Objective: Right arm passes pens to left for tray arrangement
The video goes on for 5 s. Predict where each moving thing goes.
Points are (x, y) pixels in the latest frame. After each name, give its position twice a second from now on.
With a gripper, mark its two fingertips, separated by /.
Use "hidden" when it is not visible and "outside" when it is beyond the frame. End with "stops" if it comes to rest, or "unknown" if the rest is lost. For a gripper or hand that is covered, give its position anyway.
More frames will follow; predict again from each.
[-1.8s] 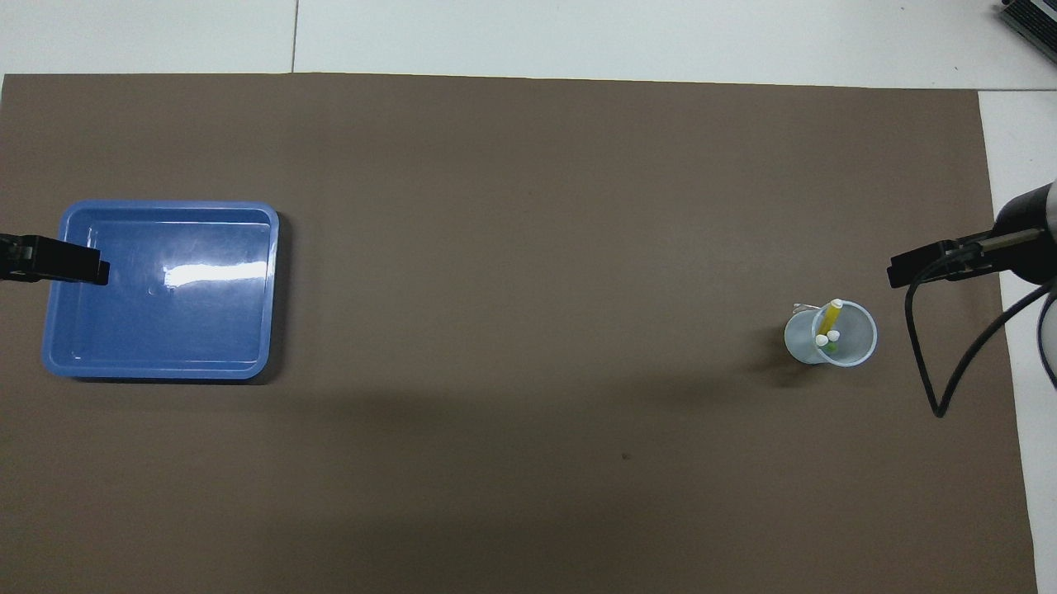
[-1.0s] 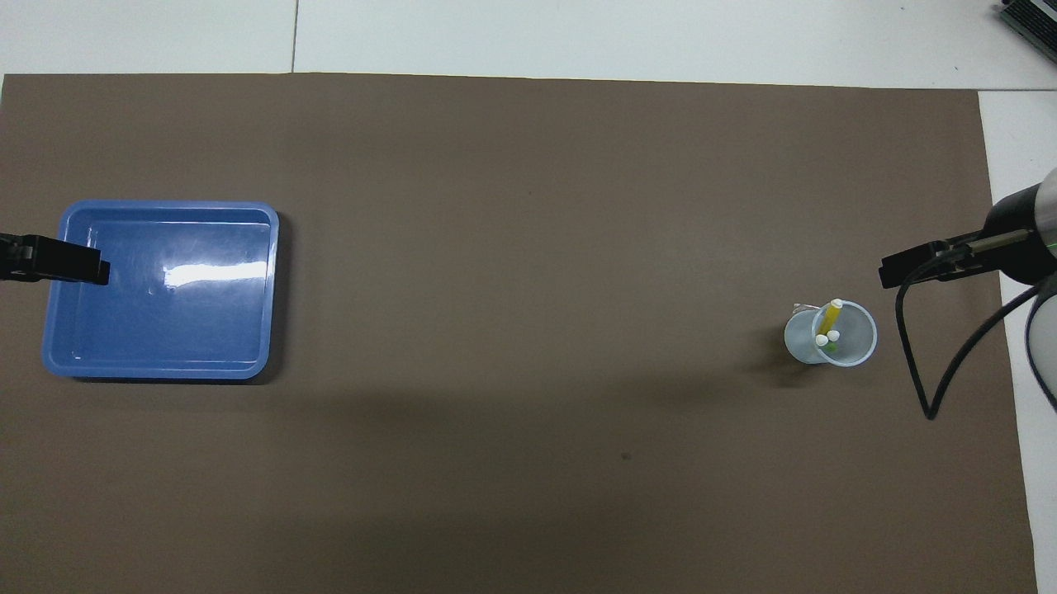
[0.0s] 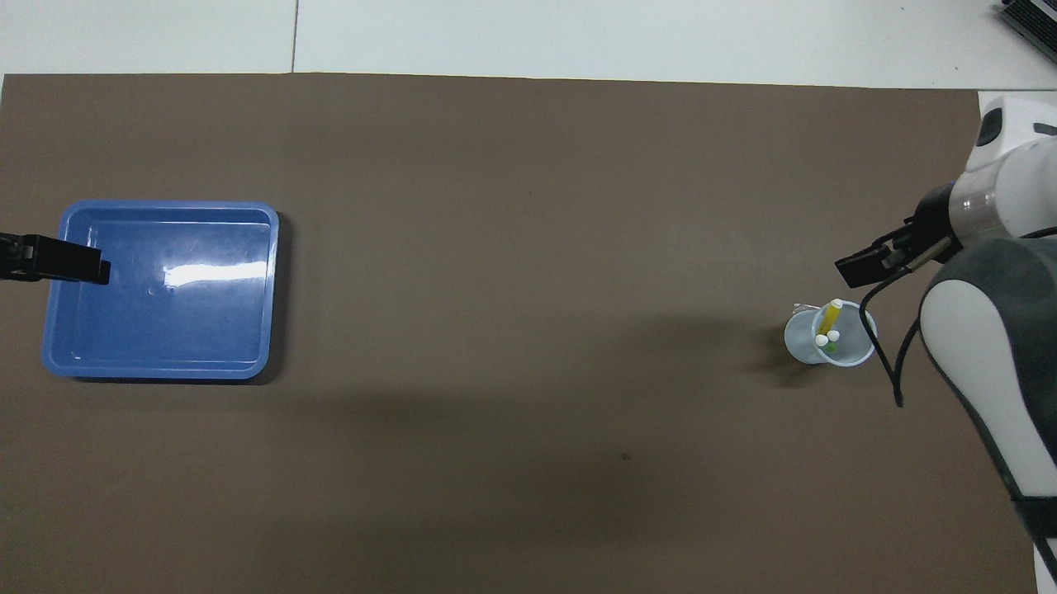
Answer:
yellow pen: (827, 322) (827, 322) (827, 322) (827, 322) (827, 322) (827, 322) (830, 320) (819, 303) (732, 292) (538, 301) (447, 305)
robot's left gripper: (98, 271)/(2, 267) (99, 271)/(2, 267) (101, 271)/(5, 267) (99, 273)/(3, 269) (118, 303)/(26, 299) (192, 318)/(117, 332) (256, 323)/(199, 363) (286, 345)/(234, 389) (303, 317)/(272, 382) (327, 258)/(329, 341) (355, 234)/(376, 318)
robot's right gripper: (910, 227)/(845, 266) (851, 234)/(815, 271) (841, 285)/(810, 305) (837, 292)/(809, 307) (832, 297)/(811, 309) (826, 304)/(815, 311) (827, 304)/(818, 310) (866, 268)/(856, 276) (763, 255)/(751, 259) (561, 274)/(548, 269) (474, 293)/(463, 283)

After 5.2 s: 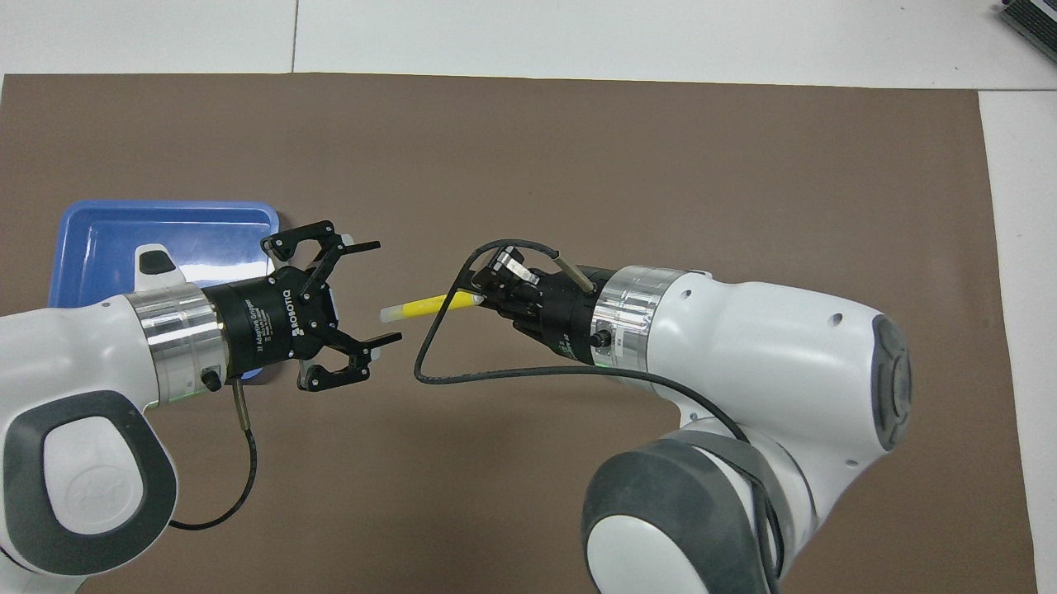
yellow pen: (433, 305) (433, 305) (433, 304) (433, 304) (429, 309) (431, 313) (428, 330) (378, 357) (282, 373) (225, 350) (200, 325)
robot's left gripper: (373, 245)/(393, 328) (404, 259)/(423, 342) (417, 267)/(433, 338) (427, 283)/(436, 319) (430, 295)/(433, 311) (430, 297)/(433, 312) (435, 306)/(437, 321) (380, 336)/(374, 349) (277, 359)/(265, 362) (217, 345)/(205, 344) (213, 314)/(202, 314)
robot's right gripper: (476, 292)/(466, 281) (478, 292)/(468, 281) (477, 292)/(467, 281) (477, 292)/(468, 281) (477, 295)/(467, 284) (477, 296)/(468, 285) (526, 311)/(477, 265) (722, 299)/(661, 291) (881, 305)/(831, 346) (902, 345)/(875, 357) (883, 362)/(854, 361)

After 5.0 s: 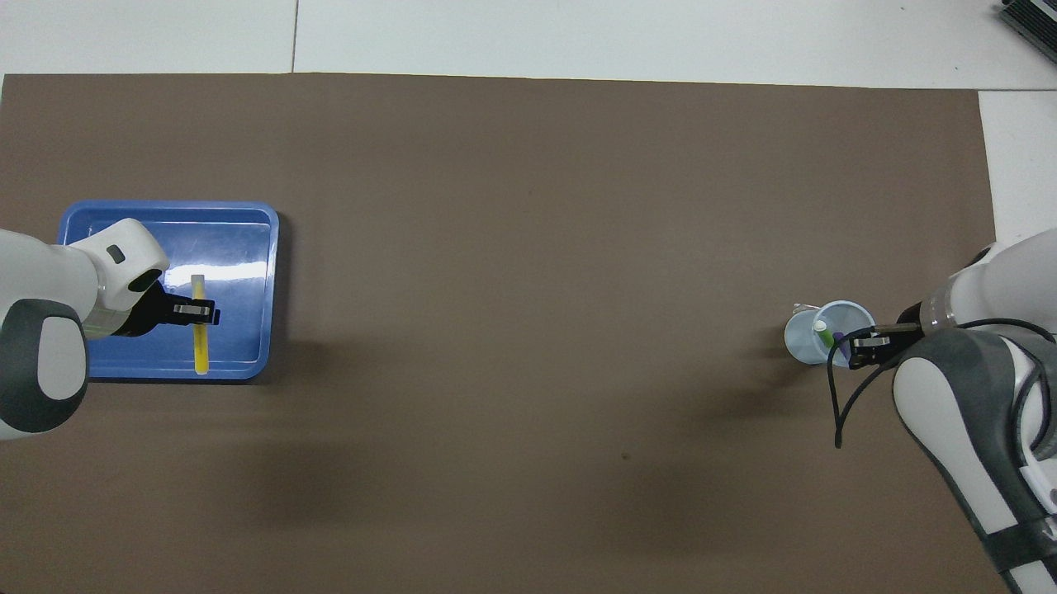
yellow pen: (200, 325) (210, 313) (222, 307) stops
purple pen: (839, 342) (839, 342) (839, 342) (837, 342) (836, 342) (836, 342) (836, 341) (840, 340) (848, 340) (749, 340) (601, 346)
robot's left gripper: (213, 314)/(202, 314) (219, 302)/(208, 301) (231, 296)/(221, 295) (247, 294)/(202, 292) (245, 293)/(199, 291) (228, 275)/(180, 279) (241, 266)/(193, 287) (278, 239)/(247, 291) (305, 232)/(293, 301) (318, 231)/(315, 303) (356, 236)/(350, 308)
robot's right gripper: (883, 362)/(854, 361) (876, 357)/(848, 356) (871, 357)/(843, 355) (864, 359)/(845, 358) (860, 360)/(848, 360) (868, 360)/(841, 360) (861, 365)/(843, 365) (863, 364)/(852, 365) (907, 367)/(894, 371) (802, 378)/(791, 382) (632, 391)/(620, 393)

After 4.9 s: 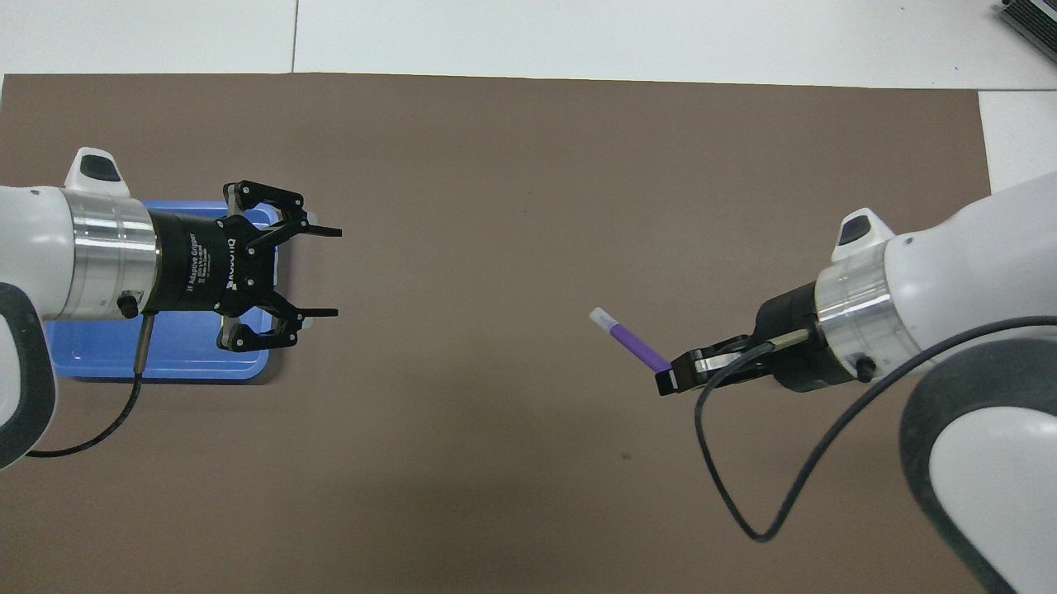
purple pen: (633, 343) (514, 354) (463, 350) (458, 345) (459, 345) (459, 346) (458, 348) (456, 350) (454, 358) (379, 360) (232, 351)
robot's left gripper: (334, 233)/(330, 306) (407, 255)/(390, 325) (444, 295)/(419, 360) (455, 319)/(427, 387) (466, 324)/(442, 384) (476, 322)/(452, 381) (473, 341)/(466, 358) (472, 343)/(466, 357) (473, 345)/(467, 359) (401, 363)/(390, 371) (234, 358)/(221, 359)
robot's right gripper: (674, 382)/(663, 385) (537, 402)/(525, 404) (490, 393)/(478, 395) (489, 381)/(477, 384) (489, 381)/(476, 385) (489, 381)/(476, 385) (487, 383)/(475, 386) (488, 381)/(476, 384) (554, 350)/(503, 362) (740, 305)/(676, 333) (836, 301)/(789, 325)

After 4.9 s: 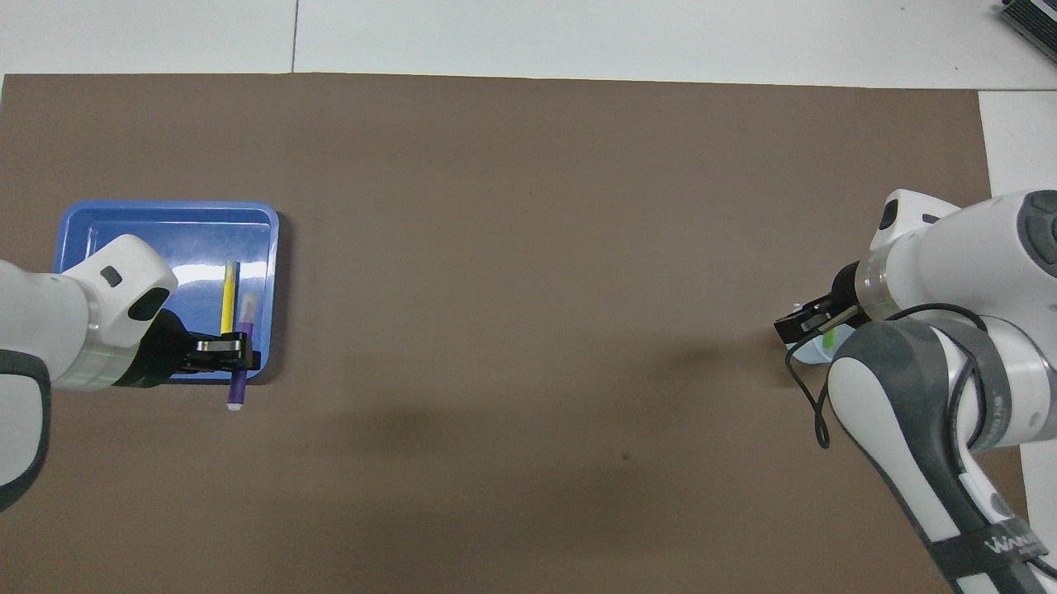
purple pen: (241, 353) (172, 334) (167, 316) (165, 300) (175, 295) stops
green pen: (829, 332) (829, 332) (829, 332) (829, 332) (843, 330) (853, 333) (758, 338) (578, 333) (457, 333) (427, 346) (427, 349)
robot's left gripper: (254, 359)/(240, 361) (181, 341)/(168, 341) (167, 317)/(154, 317) (174, 305)/(162, 305) (185, 299)/(173, 299) (184, 297)/(166, 296) (199, 297)/(141, 294) (191, 271)/(131, 283) (238, 237)/(186, 282) (268, 220)/(239, 295) (303, 234)/(295, 315)
robot's right gripper: (833, 300)/(784, 325) (855, 299)/(813, 320) (847, 302)/(810, 317) (844, 307)/(818, 317) (840, 312)/(829, 317) (900, 294)/(887, 301) (790, 317)/(775, 319) (604, 297)/(592, 289) (498, 319)/(490, 307) (466, 351)/(458, 340) (467, 351)/(460, 340)

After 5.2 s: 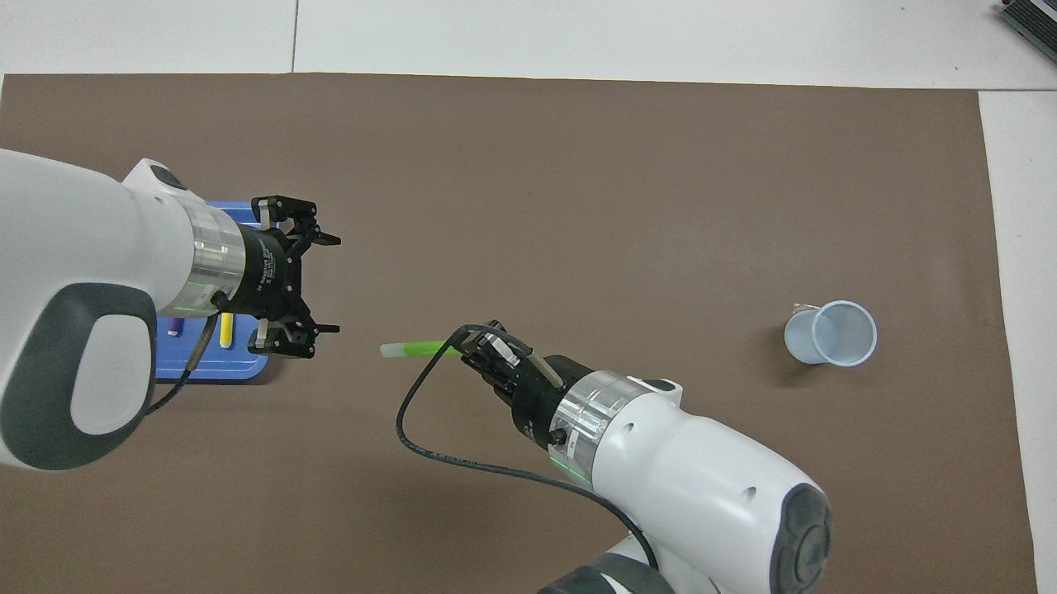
green pen: (428, 348) (428, 348) (428, 348) (428, 349) (429, 352) (433, 354) (442, 359) (427, 369) (308, 360) (159, 345) (89, 343)
robot's left gripper: (331, 243)/(330, 323) (385, 274)/(393, 354) (432, 315)/(440, 393) (437, 329)/(442, 380) (440, 343)/(441, 358) (439, 343)/(441, 358) (450, 351)/(451, 366) (438, 360)/(435, 374) (321, 350)/(309, 358) (176, 342)/(163, 343) (103, 339)/(90, 338)
robot's right gripper: (468, 351)/(460, 340) (469, 350)/(461, 340) (470, 349)/(462, 339) (471, 349)/(463, 338) (471, 351)/(463, 341) (471, 352)/(463, 341) (491, 372)/(458, 326) (635, 355)/(574, 333) (738, 342)/(668, 344) (825, 274)/(750, 289) (812, 282)/(738, 298)

